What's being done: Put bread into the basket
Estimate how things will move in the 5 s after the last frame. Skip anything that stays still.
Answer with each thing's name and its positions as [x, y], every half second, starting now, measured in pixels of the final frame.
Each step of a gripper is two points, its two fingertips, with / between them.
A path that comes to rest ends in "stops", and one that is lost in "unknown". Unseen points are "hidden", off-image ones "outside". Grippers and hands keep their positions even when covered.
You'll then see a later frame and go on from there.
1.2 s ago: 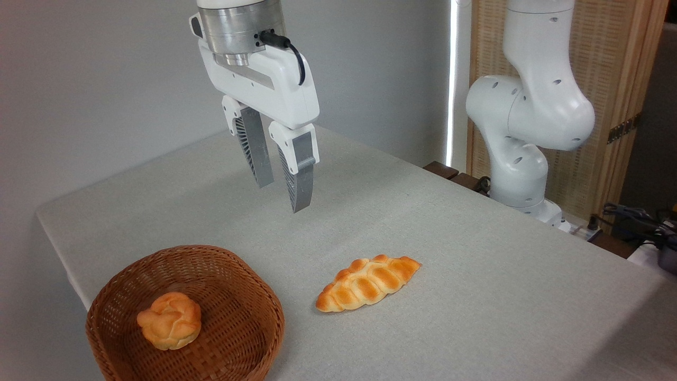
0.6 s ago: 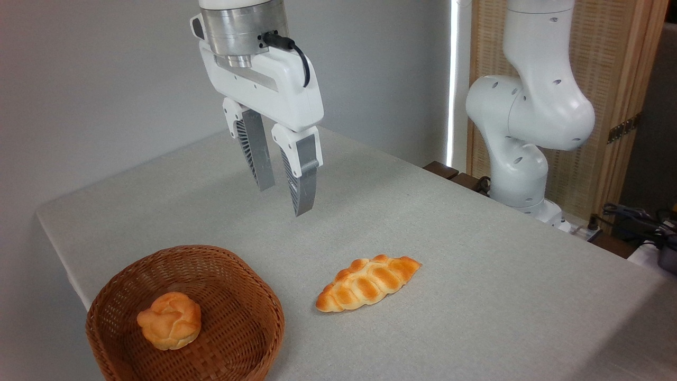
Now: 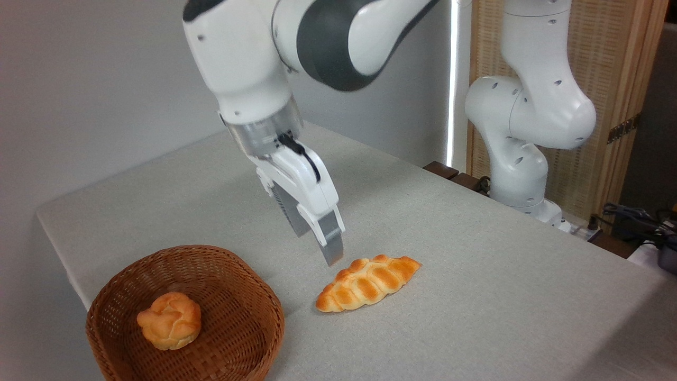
long braided bread: [367, 283] [367, 283] [367, 283] [367, 283] [353, 264] [300, 268] [186, 306] [170, 328] [172, 345] stops
robot gripper: [335, 261]/[304, 233] [363, 291]/[335, 264] [372, 300]/[346, 272] [378, 300]/[354, 277] [360, 276]/[340, 257] [305, 278]/[288, 259] [193, 319]/[181, 296] [175, 333]/[162, 307] [172, 332]/[151, 295] [251, 240]/[221, 211] [292, 221]/[257, 194]

